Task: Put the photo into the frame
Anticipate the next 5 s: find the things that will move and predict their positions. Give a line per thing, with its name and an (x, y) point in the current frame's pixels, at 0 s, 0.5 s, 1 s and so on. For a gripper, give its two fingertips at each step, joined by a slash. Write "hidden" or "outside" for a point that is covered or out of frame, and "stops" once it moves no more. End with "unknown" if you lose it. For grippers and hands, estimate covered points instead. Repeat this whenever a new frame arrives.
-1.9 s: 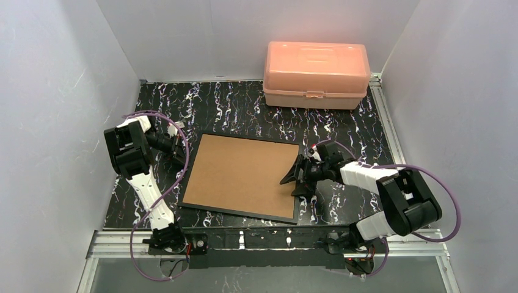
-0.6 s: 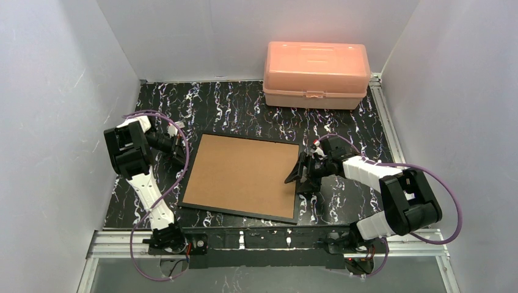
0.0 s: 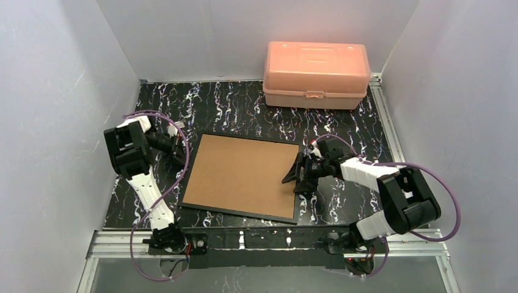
left gripper: (183, 168)/(186, 163) (183, 168)/(186, 163) (183, 168)/(186, 163) (183, 168)/(186, 163) (183, 168)/(187, 163) (184, 168)/(188, 163) (188, 171)/(191, 166) (190, 175)/(193, 172) (188, 176)/(191, 172) (174, 172)/(178, 167) (177, 176)/(181, 171)
right gripper: (282, 183)/(294, 193) (283, 186)/(295, 194) (284, 189)/(297, 196) (283, 189)/(296, 197) (287, 182)/(299, 191) (290, 177)/(302, 187) (289, 174)/(301, 183) (279, 152)/(293, 158) (281, 152)/(294, 158) (285, 162)/(301, 168) (289, 156)/(304, 163)

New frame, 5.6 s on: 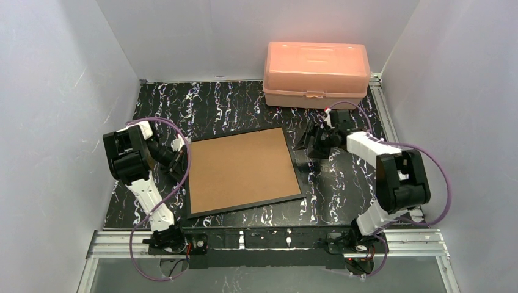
right gripper: (294, 149)/(308, 157) (290, 165)/(302, 174) (287, 167)/(300, 175) (287, 168)/(299, 176) (286, 169)/(298, 177) (284, 169)/(296, 177) (282, 171)/(294, 178) (284, 165)/(297, 172) (286, 172)/(300, 178) stops

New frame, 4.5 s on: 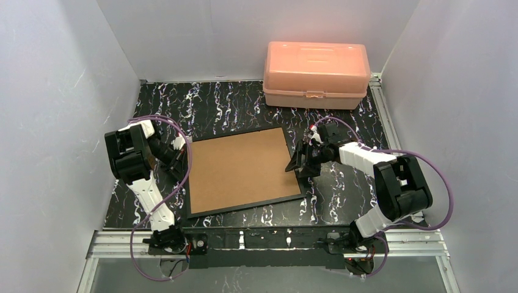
black picture frame with brown backing: (240, 170) (240, 170) (240, 170) (240, 170) (239, 169) (231, 164) (226, 163) (227, 165) (235, 172) stops
left gripper: (183, 181)/(187, 176) (183, 181)/(187, 176) (182, 183)/(186, 179) (181, 185)/(185, 181) (181, 188)/(185, 184) (181, 191)/(186, 187) (175, 169)/(179, 166) (158, 145)/(163, 142) (177, 164)/(181, 159) (182, 164)/(187, 159) (183, 161)/(187, 157)
right gripper: (285, 171)/(298, 177) (282, 172)/(296, 178) (282, 167)/(296, 172) (282, 162)/(296, 165) (278, 153)/(292, 156) (258, 133)/(271, 132) (255, 137)/(269, 136) (277, 178)/(296, 184) (276, 165)/(292, 175) (280, 159)/(296, 170) (280, 154)/(294, 167)

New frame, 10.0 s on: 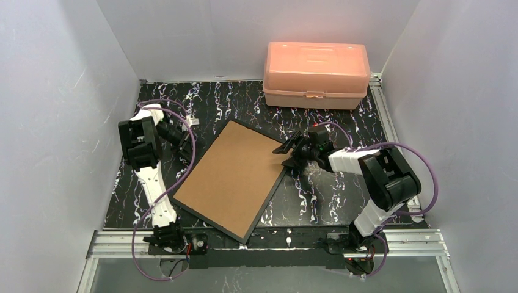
black picture frame with brown backing: (233, 178) (237, 180) (238, 180) (240, 169) stops
left gripper: (189, 162)/(193, 158) (192, 166)/(196, 162) (192, 168)/(196, 164) (192, 172)/(196, 167) (192, 181)/(196, 176) stops
right gripper: (272, 152)/(282, 164) (277, 152)/(290, 163) (276, 158)/(291, 167) (270, 138)/(283, 148) (262, 136)/(276, 145) (266, 141)/(280, 149) (268, 145)/(281, 153) (267, 146)/(280, 154) stops

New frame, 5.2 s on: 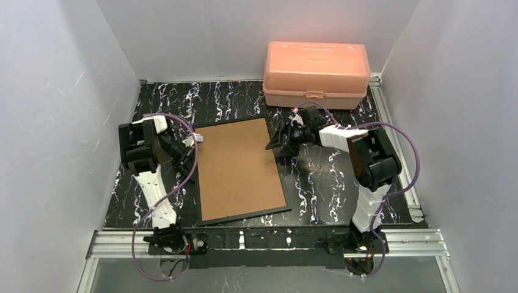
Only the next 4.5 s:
right gripper: (265, 149)/(278, 156) (264, 150)/(277, 158) (262, 152)/(274, 159) (263, 151)/(275, 158) (265, 148)/(277, 156) (264, 150)/(275, 158) (266, 157)/(277, 166) (274, 168)/(286, 178) (277, 173)/(288, 183) (274, 177)/(285, 187)

